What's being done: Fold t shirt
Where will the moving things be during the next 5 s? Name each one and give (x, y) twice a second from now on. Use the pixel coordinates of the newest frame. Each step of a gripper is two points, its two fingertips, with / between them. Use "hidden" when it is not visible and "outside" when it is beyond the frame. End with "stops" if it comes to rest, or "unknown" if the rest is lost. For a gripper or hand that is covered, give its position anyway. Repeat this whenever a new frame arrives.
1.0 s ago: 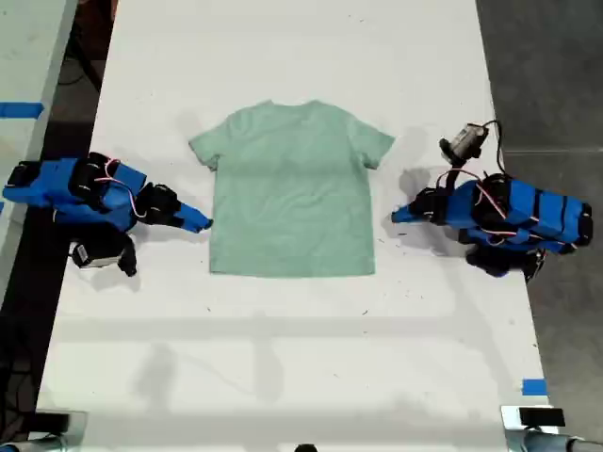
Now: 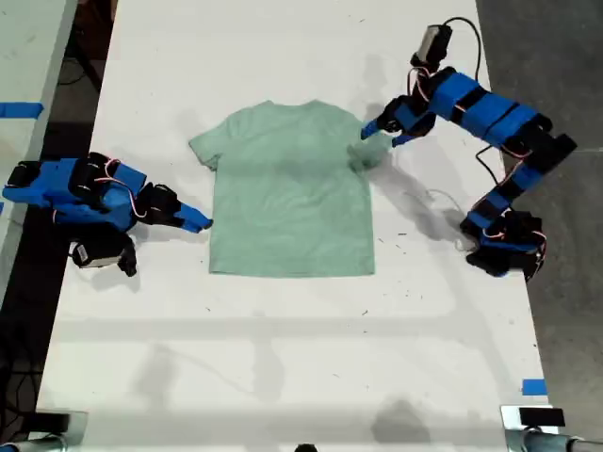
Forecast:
robot's left gripper: (205, 231)/(209, 229) (205, 231)/(209, 229) (205, 231)/(209, 229) (205, 231)/(209, 229) (205, 231)/(209, 229) (205, 231)/(209, 229) (201, 246)/(210, 240) (210, 211)/(210, 211) stops
robot's right gripper: (397, 139)/(375, 131) (394, 149)/(389, 147) (347, 142)/(345, 142) (311, 150)/(297, 151) (368, 193)/(368, 193) (402, 235)/(401, 235) (400, 235)/(399, 235) (401, 235)/(400, 234) (407, 233)/(406, 233) stops

